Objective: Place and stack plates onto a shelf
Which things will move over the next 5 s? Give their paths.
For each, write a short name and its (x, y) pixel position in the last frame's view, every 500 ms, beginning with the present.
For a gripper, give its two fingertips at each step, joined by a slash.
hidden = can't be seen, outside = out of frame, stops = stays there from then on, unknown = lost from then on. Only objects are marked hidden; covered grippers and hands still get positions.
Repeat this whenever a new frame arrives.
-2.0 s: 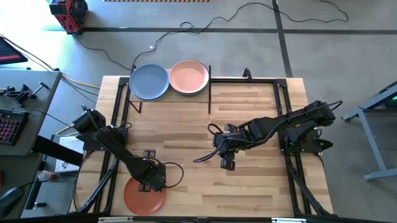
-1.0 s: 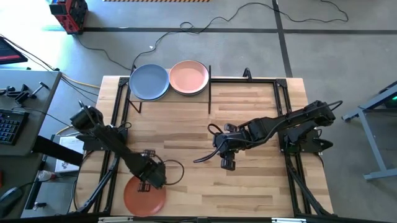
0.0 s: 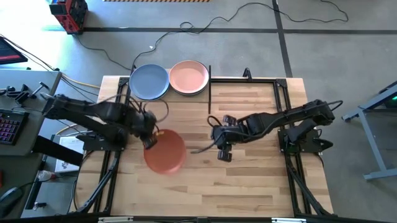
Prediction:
terracotta red plate: (164, 152) (165, 116) (153, 83) (147, 72) (148, 75) (149, 77) (150, 79) stops
robot's left gripper: (152, 136)/(152, 136) (149, 109)/(149, 109) (132, 83)/(132, 83) (128, 78)/(128, 78) (127, 83)/(127, 83) (129, 83)/(129, 83) (128, 84)/(130, 83) (125, 90)/(128, 89) stops
robot's right gripper: (215, 144)/(216, 138) (214, 123)/(215, 117) (216, 111)/(217, 106) (219, 103)/(219, 98) stops

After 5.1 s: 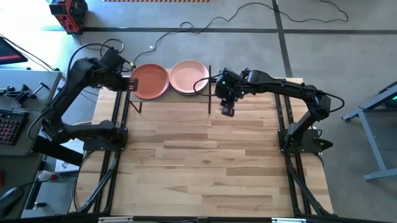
robot's left gripper: (125, 88)/(127, 88) (146, 91)/(147, 93) (159, 105)/(160, 107) (162, 120)/(161, 123) (161, 121)/(161, 123) (161, 118)/(161, 120) (160, 117)/(161, 119) (160, 117)/(161, 119) (160, 117)/(160, 119) (158, 125)/(158, 128) (157, 129)/(156, 132)
robot's right gripper: (220, 104)/(221, 99) (202, 111)/(204, 106) (190, 121)/(192, 117) (189, 121)/(192, 117) (190, 115)/(192, 111) (204, 117)/(206, 112) (236, 114)/(238, 110) (244, 128)/(244, 124) (244, 131)/(244, 127) stops

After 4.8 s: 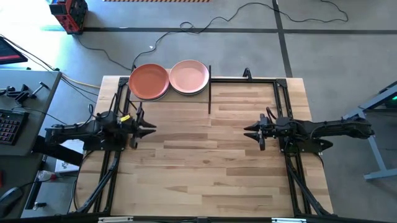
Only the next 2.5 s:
robot's right gripper: (244, 134)/(244, 129) (249, 127)/(249, 123) stops

